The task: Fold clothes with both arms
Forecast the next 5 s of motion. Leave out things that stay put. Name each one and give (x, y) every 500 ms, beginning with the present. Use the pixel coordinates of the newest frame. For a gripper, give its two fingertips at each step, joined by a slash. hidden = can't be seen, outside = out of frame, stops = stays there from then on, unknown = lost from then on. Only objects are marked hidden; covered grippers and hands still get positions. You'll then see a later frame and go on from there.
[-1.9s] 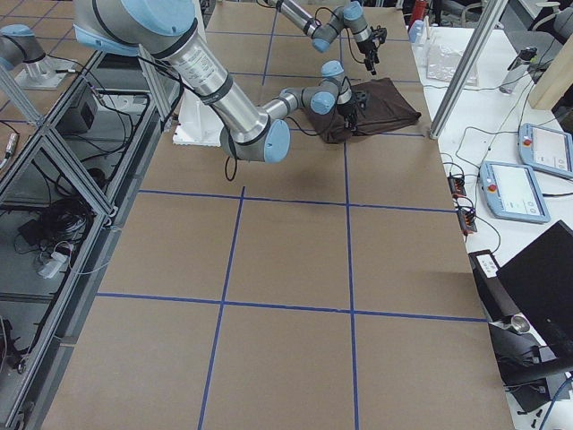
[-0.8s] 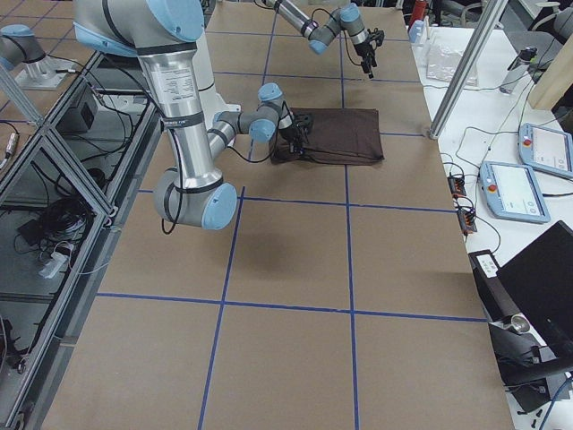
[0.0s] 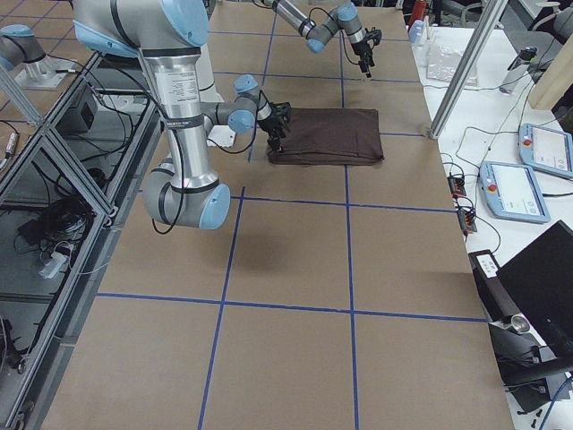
robot's left gripper: (372, 69)/(369, 79) (370, 69)/(367, 79) (370, 69)/(366, 79) (369, 69)/(366, 79) (369, 70)/(366, 80) (369, 70)/(366, 80) (369, 70)/(366, 80) (346, 86)/(345, 92) (300, 105)/(302, 107) (279, 108)/(280, 110) (273, 110)/(275, 112)
robot's right gripper: (285, 139)/(284, 153) (279, 143)/(281, 151) (280, 146)/(281, 152) (281, 149)/(281, 149) (281, 157)/(281, 157) (278, 164)/(278, 164) (279, 153)/(279, 160) (288, 134)/(287, 153) (293, 133)/(291, 153) stops

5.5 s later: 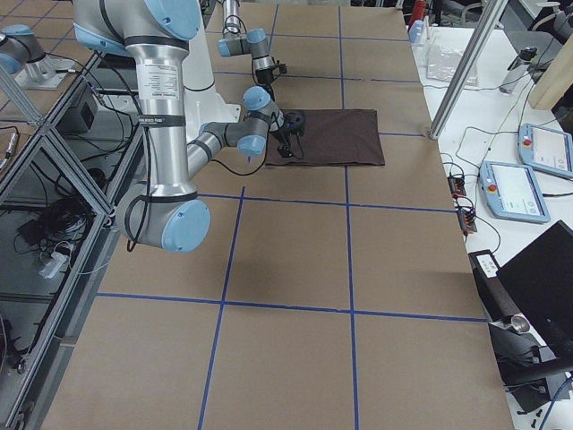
dark brown shirt: (325, 138) (325, 138) (325, 138) (325, 138) (325, 138) (325, 138) (325, 138) (325, 137) (324, 135) (320, 130) (315, 126)
robot's left gripper: (271, 111)/(273, 113) (272, 112)/(272, 112) (271, 112)/(271, 112) (271, 112)/(271, 112) (271, 112)/(271, 112) (271, 112)/(271, 112) (271, 112)/(271, 112) (271, 112)/(271, 112) (271, 112)/(271, 112) (270, 106)/(270, 106) (262, 82)/(263, 82)
robot's right gripper: (295, 135)/(293, 156) (296, 136)/(293, 157) (298, 136)/(289, 152) (286, 141)/(276, 153) (281, 145)/(271, 156) (281, 147)/(272, 158) (280, 149)/(271, 158) (279, 152)/(274, 156) (279, 149)/(278, 150) (280, 141)/(279, 141) (273, 123)/(272, 123)

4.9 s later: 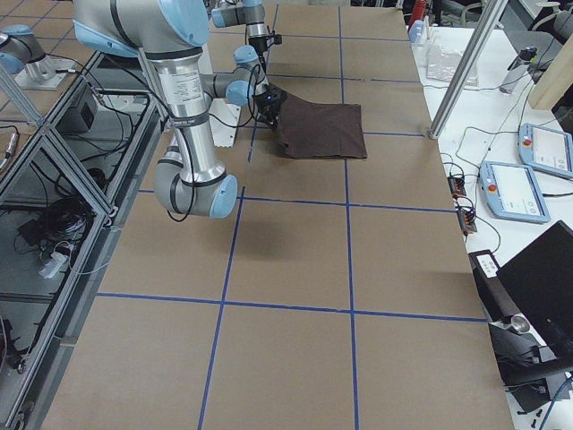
dark brown shirt: (317, 126) (308, 125) (299, 124) (293, 124) (295, 125) (298, 126) stops
robot's left gripper: (264, 87)/(264, 87) (256, 63)/(256, 63) (263, 71)/(263, 71) (289, 77)/(289, 77) (305, 85)/(305, 85) (311, 98)/(311, 99) (313, 100)/(313, 101) (316, 100)/(316, 100) stops
robot's right gripper: (276, 127)/(276, 128) (254, 106)/(253, 107) (261, 113)/(261, 113) (285, 120)/(284, 121) (298, 122)/(298, 123) (301, 129)/(301, 130) (303, 131)/(302, 131) (308, 132)/(308, 133) (311, 135)/(310, 135) stops

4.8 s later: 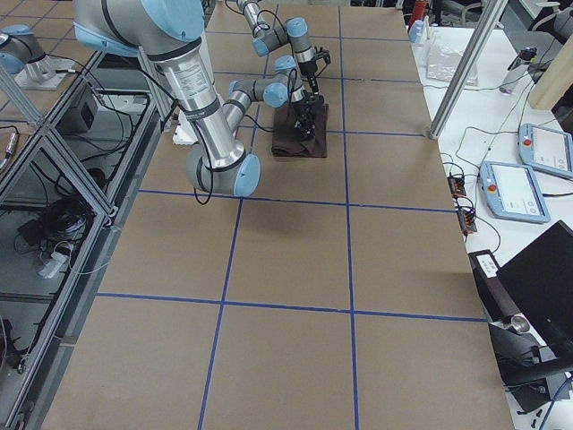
robot's left gripper: (317, 99)/(317, 100) (319, 92)/(319, 99) (319, 89)/(319, 97) (319, 89)/(319, 97) (318, 89)/(319, 98) (318, 93)/(318, 101) (320, 99)/(320, 109) (328, 100)/(329, 111) (342, 90)/(342, 102) (341, 86)/(341, 97) (331, 71)/(329, 80)
robot's right gripper: (313, 136)/(311, 137) (313, 126)/(306, 135) (304, 121)/(296, 134) (310, 130)/(304, 143) (339, 148)/(334, 159) (361, 144)/(356, 157) (359, 134)/(354, 150) (359, 136)/(353, 151) (358, 137)/(353, 152) (353, 137)/(349, 153) (339, 149)/(337, 166)

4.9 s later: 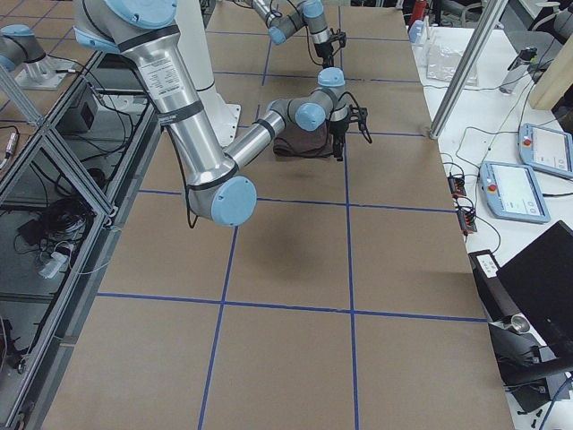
robot's left gripper: (333, 76)/(332, 85) (326, 48)/(321, 57) (323, 13)/(317, 20) (318, 4)/(314, 11) (310, 1)/(307, 7) outside/(301, 1) stops
robot's right gripper: (343, 144)/(341, 161) (326, 185)/(328, 205) (301, 248)/(302, 275) (287, 266)/(281, 297) (274, 287)/(270, 319) (265, 292)/(260, 324) (264, 288)/(259, 320) stops

